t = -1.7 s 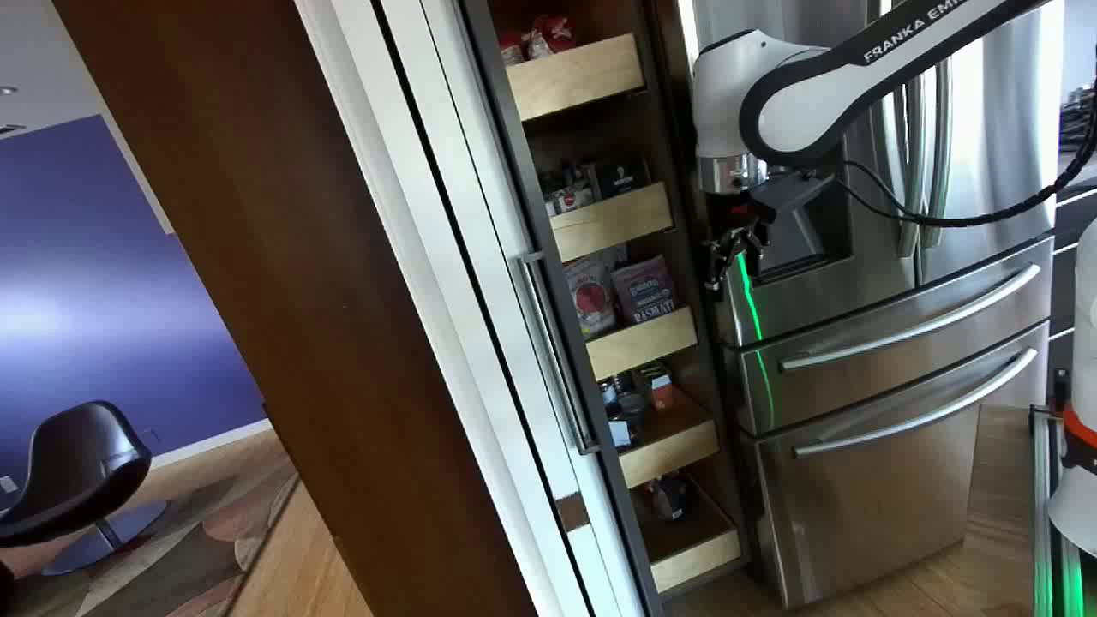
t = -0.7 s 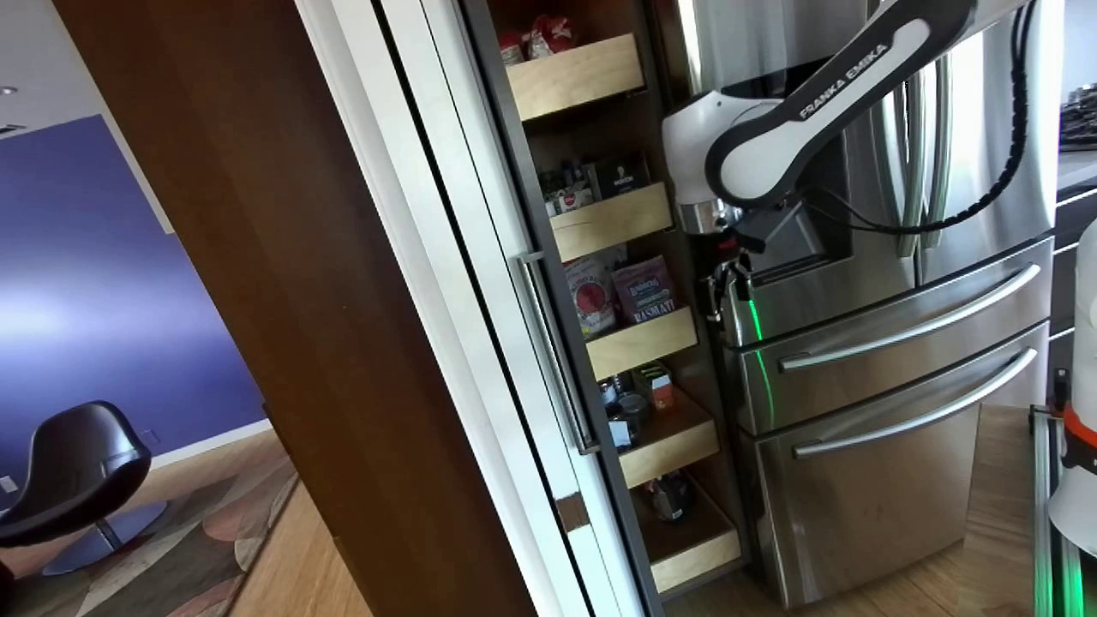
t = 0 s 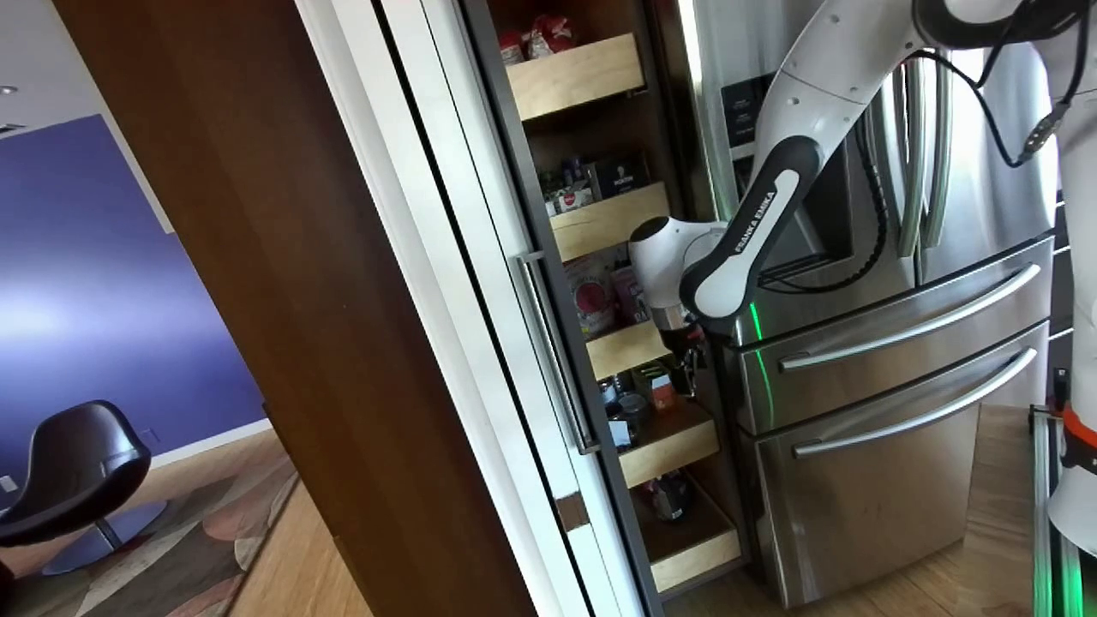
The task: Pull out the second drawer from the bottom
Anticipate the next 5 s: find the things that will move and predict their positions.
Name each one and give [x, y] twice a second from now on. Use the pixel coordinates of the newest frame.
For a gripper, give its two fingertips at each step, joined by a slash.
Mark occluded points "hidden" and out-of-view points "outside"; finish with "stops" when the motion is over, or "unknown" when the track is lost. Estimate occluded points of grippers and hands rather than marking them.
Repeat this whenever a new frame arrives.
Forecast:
wooden pantry drawer: [662, 434] [662, 434] [662, 434] [662, 434] [662, 434] [662, 434] [662, 434] [662, 434] [664, 437] [669, 443] [685, 469]
gripper: [702, 368]/[694, 399] [676, 403]/[675, 434] [671, 406]/[670, 436] [669, 413]/[673, 443] [666, 430]/[675, 458] [654, 433]/[666, 460] [648, 437]/[663, 462] [653, 448]/[670, 470] [657, 451]/[676, 468] [662, 456]/[681, 472] [687, 498]/[705, 510]

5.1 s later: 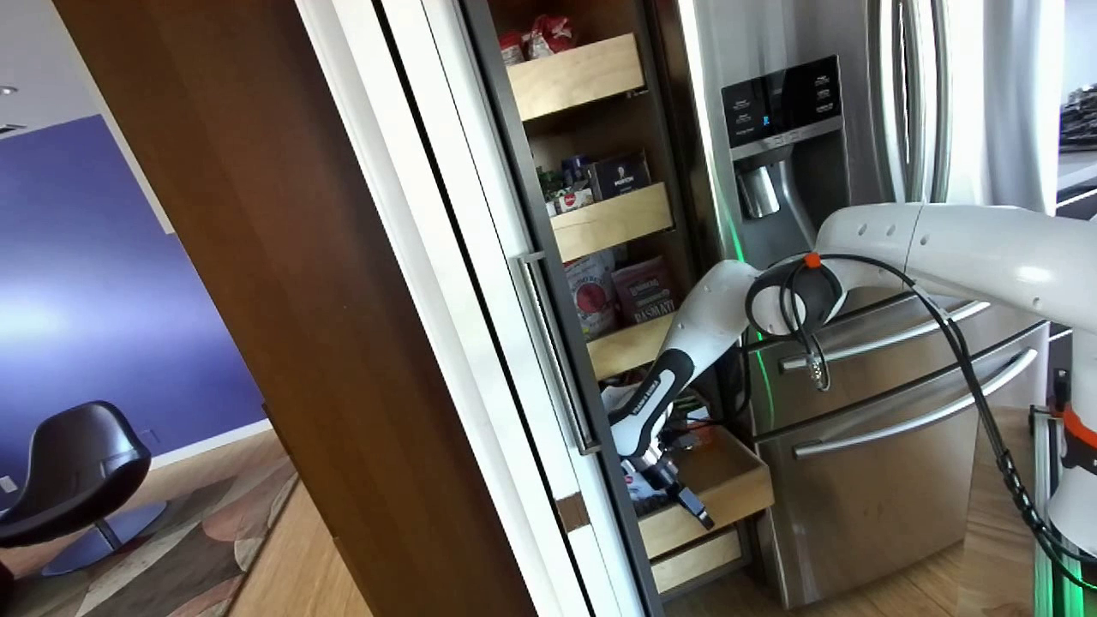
wooden pantry drawer: [691, 478] [702, 491] [696, 485] [696, 485] [696, 485] [696, 485] [696, 485] [696, 485] [698, 487] [703, 492] [714, 504]
gripper: [695, 511]/[711, 522] [700, 541]/[708, 554] [680, 524]/[684, 544] [698, 492]/[698, 514] [716, 450]/[705, 469] [718, 447]/[703, 467] [715, 470]/[686, 486] [715, 476]/[680, 487] [718, 495]/[685, 508] [726, 509]/[691, 524] [737, 522]/[701, 538]

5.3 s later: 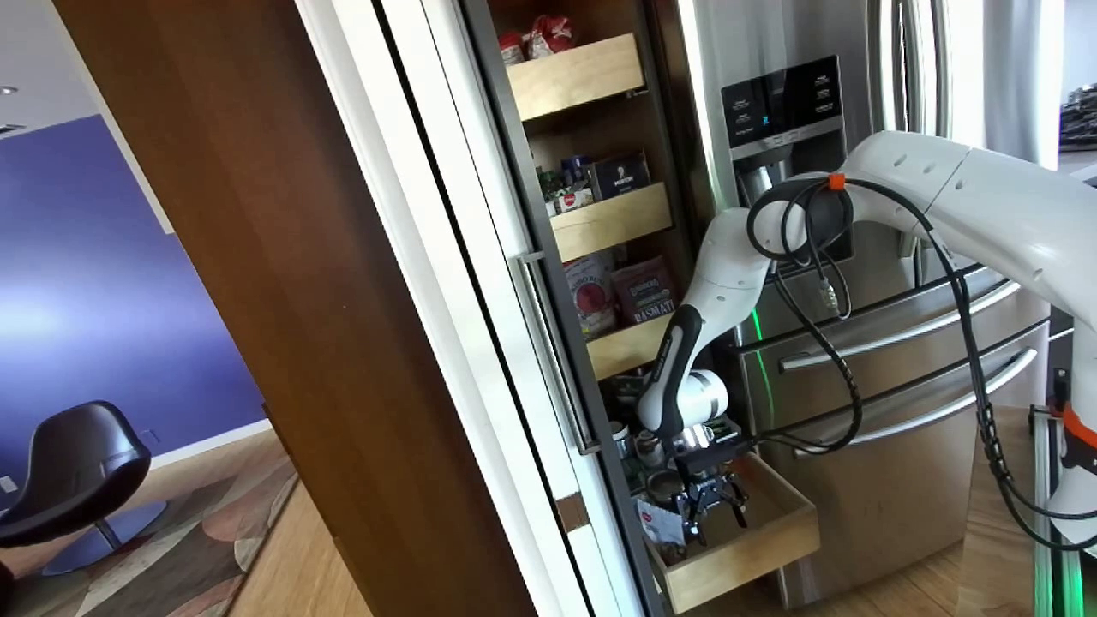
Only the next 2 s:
gripper: [743, 525]/[707, 542] [725, 504]/[690, 520] [714, 462]/[680, 477] [729, 425]/[694, 439] [731, 378]/[700, 393]

